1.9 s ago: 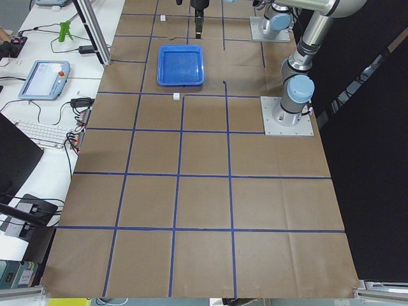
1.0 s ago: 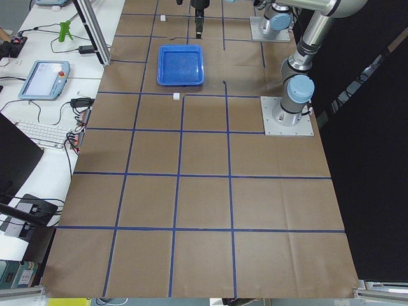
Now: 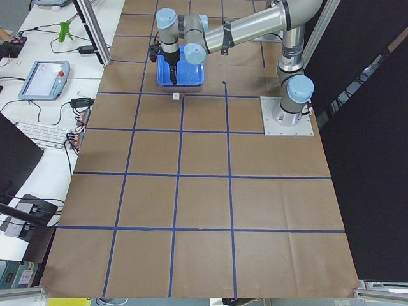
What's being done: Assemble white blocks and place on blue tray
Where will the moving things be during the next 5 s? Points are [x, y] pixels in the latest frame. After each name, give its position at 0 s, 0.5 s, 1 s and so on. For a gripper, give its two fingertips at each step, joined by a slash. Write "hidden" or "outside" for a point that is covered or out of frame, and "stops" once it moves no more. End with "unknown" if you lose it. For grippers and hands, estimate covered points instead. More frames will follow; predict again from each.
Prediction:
white block: [177, 96] [177, 96] [177, 96] [177, 96] [175, 96] [175, 84] [176, 71] [180, 67] [183, 68] stops
white block: hidden hidden hidden [163, 18] [163, 18] [163, 18] [163, 18] [163, 18] [164, 16] [165, 11] [166, 6]
robot's left gripper: [175, 84]/[176, 71] [177, 98]/[178, 86] [178, 103]/[179, 91] [176, 101]/[178, 92] [175, 98]/[176, 94] [170, 86]/[174, 84] [172, 70]/[178, 70] [179, 66]/[185, 67] [181, 68]/[187, 68] [177, 64]/[190, 65] [177, 50]/[193, 50]
robot's right gripper: outside outside outside outside outside [170, 11]/[158, 11] [172, 17]/[159, 17] [171, 18]/[160, 18] [167, 19]/[162, 19] [166, 13]/[161, 13] [170, 7]/[165, 7]

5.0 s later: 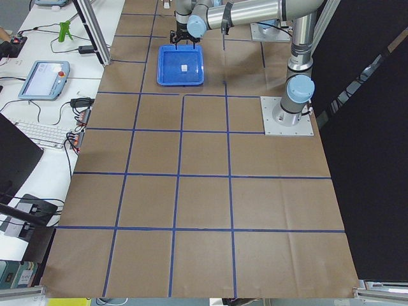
white block: [166, 5] [173, 16] [179, 26] [184, 42] [185, 55] [185, 61] [185, 62] stops
robot's left gripper: [178, 49]/[194, 48] [188, 40]/[205, 35] [188, 47]/[202, 39] [192, 46]/[197, 34] [194, 44]/[196, 32] stops
robot's right gripper: [171, 7]/[166, 7] [180, 14]/[175, 14] [183, 27]/[178, 27] [187, 45]/[182, 45] [189, 58]/[183, 58] [187, 62]/[182, 61] [187, 64]/[182, 64] stops

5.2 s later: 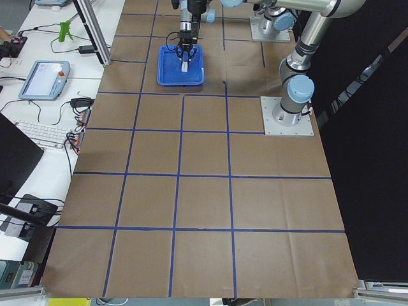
robot's right gripper: [188, 66]/[183, 66] [188, 66]/[183, 66] [189, 67]/[183, 67] [190, 67]/[182, 66] [191, 65]/[177, 64] [187, 62]/[173, 60] [180, 50]/[166, 47] [181, 28]/[169, 24] [188, 7]/[182, 0] outside outside

